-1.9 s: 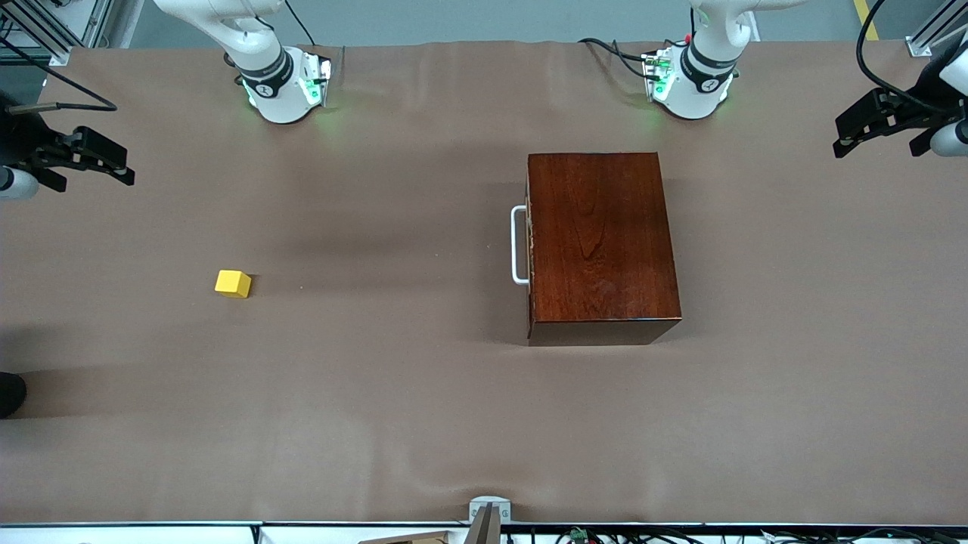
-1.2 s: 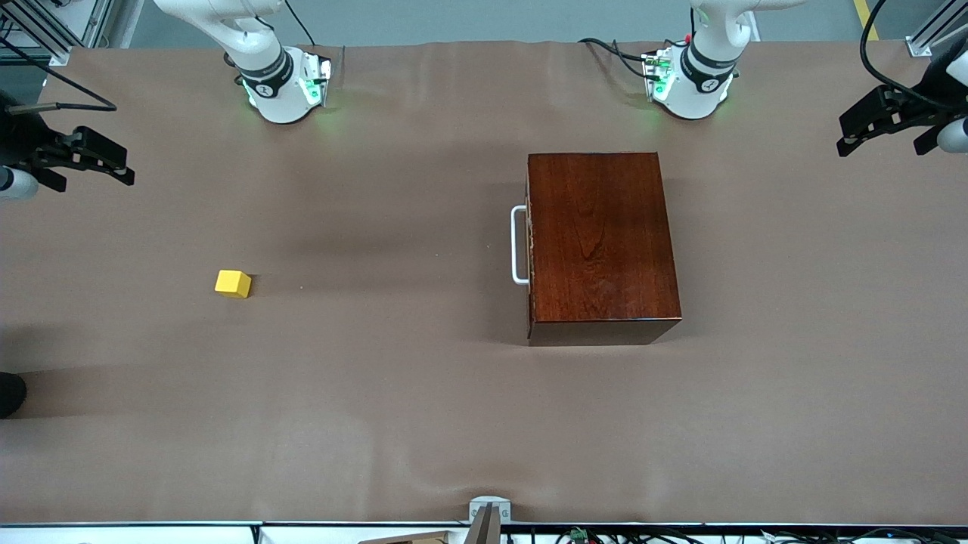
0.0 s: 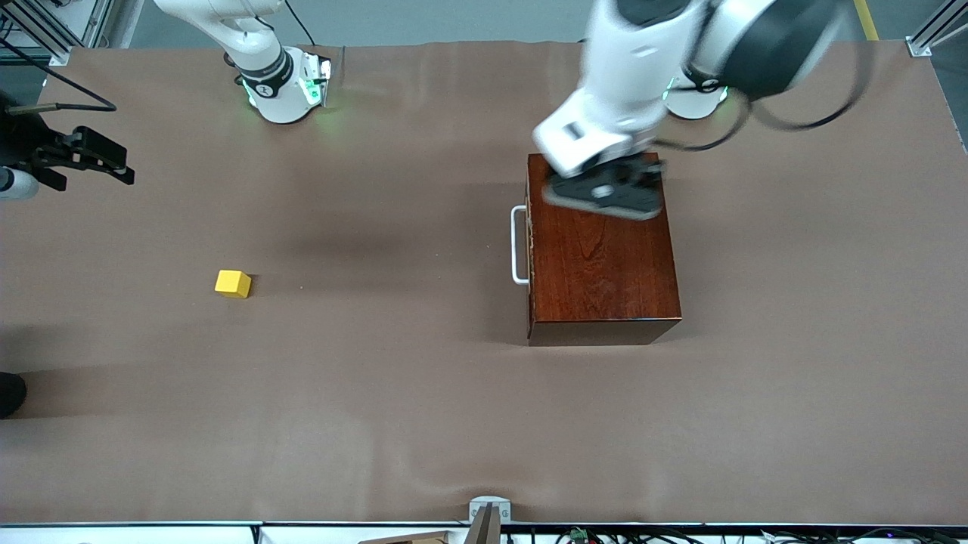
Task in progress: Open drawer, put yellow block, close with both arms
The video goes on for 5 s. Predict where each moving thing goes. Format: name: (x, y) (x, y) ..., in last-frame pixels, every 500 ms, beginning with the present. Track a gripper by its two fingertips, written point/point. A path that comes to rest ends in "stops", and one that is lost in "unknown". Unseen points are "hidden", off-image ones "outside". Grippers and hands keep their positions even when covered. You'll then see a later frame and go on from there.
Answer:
wooden drawer with white handle: (590, 246) (590, 246) (590, 246) (590, 246) (590, 246) (589, 246) (588, 246) (579, 248) (567, 248) (547, 248) (525, 248)
robot's left gripper: (564, 195)/(624, 206) (479, 229)/(529, 233) (467, 246)/(510, 246) (472, 252)/(513, 250) (482, 248)/(522, 244) (483, 251)/(522, 245) (475, 253)/(514, 245) (463, 255)/(503, 246) (449, 259)/(489, 248) (430, 261)/(471, 249) (414, 262)/(455, 250)

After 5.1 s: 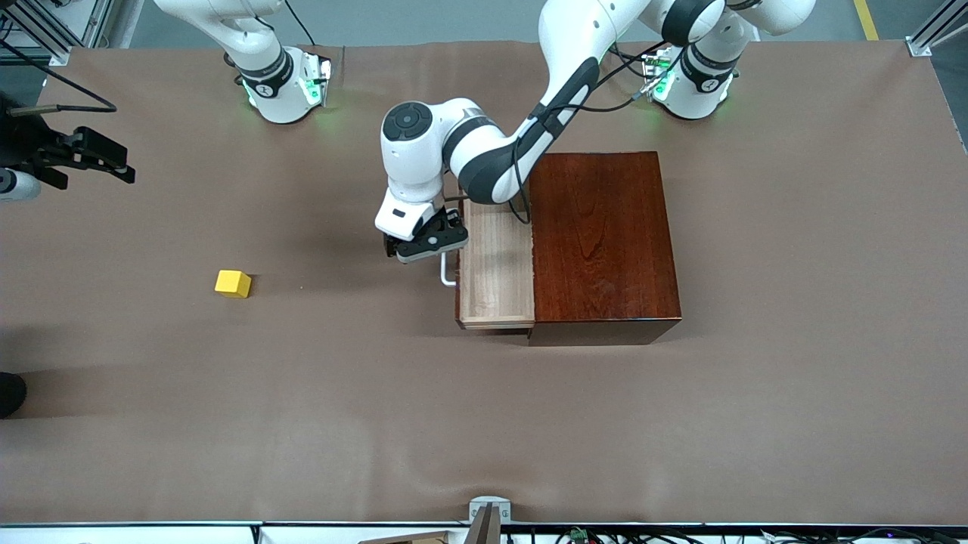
robot's left gripper: (406, 260)/(447, 248) (401, 259)/(443, 247) (412, 254)/(456, 240) (476, 259)/(528, 238) (648, 247)/(709, 220) (833, 222)/(903, 200) (886, 214)/(960, 193) (902, 189)/outside (862, 169)/(930, 159) (852, 147)/(920, 138) (849, 148)/(916, 138)
robot's right gripper: (69, 183)/(131, 177) (69, 182)/(131, 177) (65, 184)/(126, 179) (68, 191)/(129, 187) (82, 213)/(140, 210) (88, 235)/(142, 234) (108, 252)/(159, 252) (140, 272)/(186, 272) (162, 279)/(204, 281) (186, 279)/(225, 281) (198, 283)/(236, 284)

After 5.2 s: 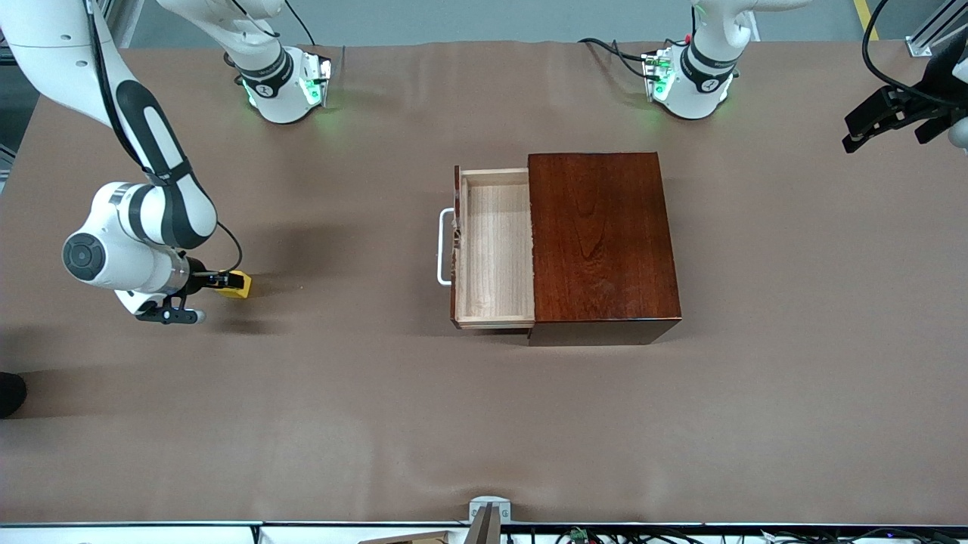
yellow block: (233, 284) (235, 282) (240, 274) (248, 261) (277, 238) (328, 210) (409, 190) (460, 196) (482, 216) (489, 222) (493, 224)
robot's right gripper: (205, 282)/(238, 284) (217, 282)/(238, 283) (225, 271)/(247, 271) (233, 259)/(257, 262) (249, 235)/(274, 244) (316, 201)/(337, 219) (400, 184)/(415, 206) (448, 188)/(457, 213) (478, 208)/(484, 233) (482, 215)/(487, 239) (487, 215)/(493, 238)

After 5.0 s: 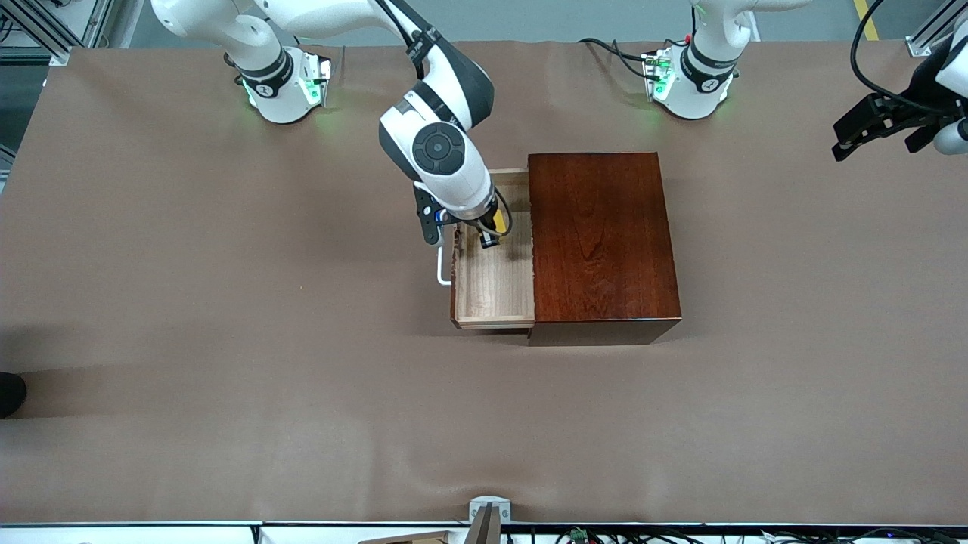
robot's left gripper: (838, 156)/(906, 148) (825, 158)/(892, 150) (790, 167)/(855, 156) (672, 192)/(729, 175) (576, 216)/(627, 196) (491, 239)/(537, 216) (437, 252)/(477, 228) (413, 260)/(450, 236) (390, 260)/(421, 235) (395, 265)/(421, 238) (410, 273)/(433, 243)
robot's right gripper: (487, 215)/(493, 238) (482, 214)/(488, 243) (473, 209)/(479, 253) (445, 223)/(451, 270) (388, 228)/(402, 276) (313, 236)/(338, 282) (257, 227)/(296, 264) (182, 224)/(233, 245) (117, 210)/(177, 214) (86, 199)/(146, 194) (87, 196)/(147, 179)

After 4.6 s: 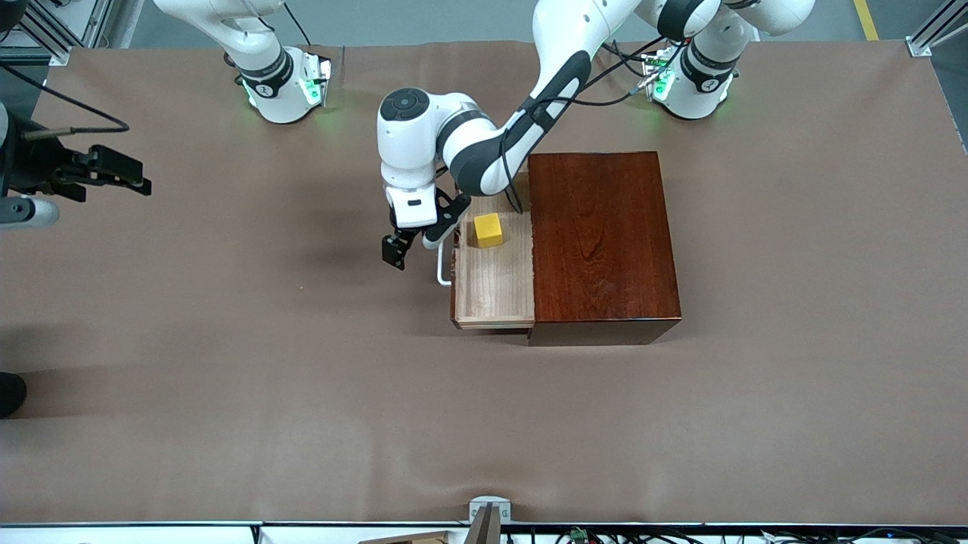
yellow block: (489, 230) (501, 231) (516, 231) (526, 231) hidden hidden hidden hidden hidden hidden hidden
wooden drawer with white handle: (516, 248) (531, 249) (550, 249) (575, 247) (590, 246) stops
robot's left gripper: (400, 267)/(425, 239) (416, 275)/(438, 244) (441, 286)/(458, 250) (474, 292)/(487, 254) (494, 295)/(506, 256) (494, 296)/(506, 255) (542, 291)/(561, 243) (633, 283)/(662, 235) (754, 269)/(801, 233) (820, 222)/(881, 205) (813, 177)/(877, 171)
robot's right gripper: (87, 195)/(148, 189) (87, 196)/(147, 179) (74, 196)/(133, 182) (72, 191)/(131, 177) (50, 191)/(115, 178) stops

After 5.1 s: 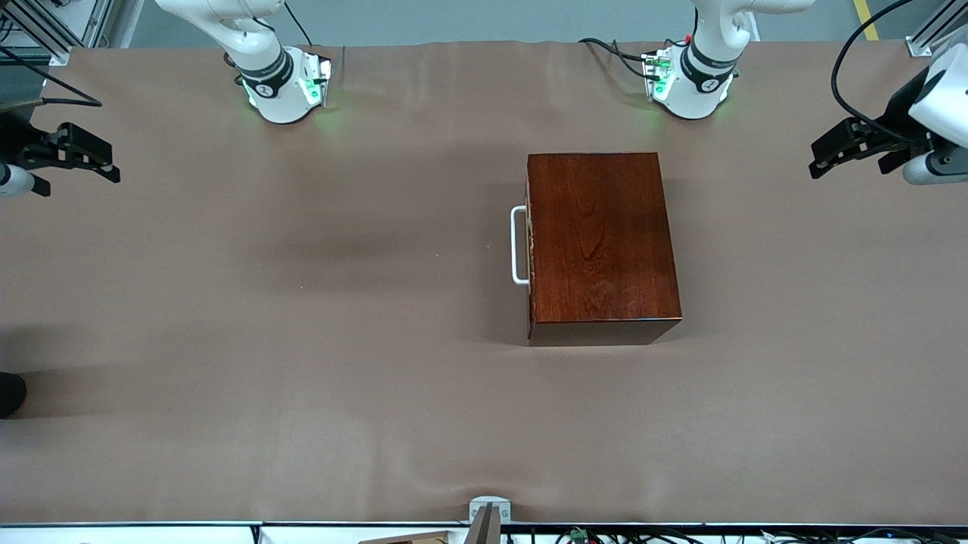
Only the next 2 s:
robot's left gripper: (814, 174)/(878, 169) (822, 172)/(888, 170) (838, 168)/(906, 166) (822, 165)/(890, 164) (823, 164)/(892, 163)

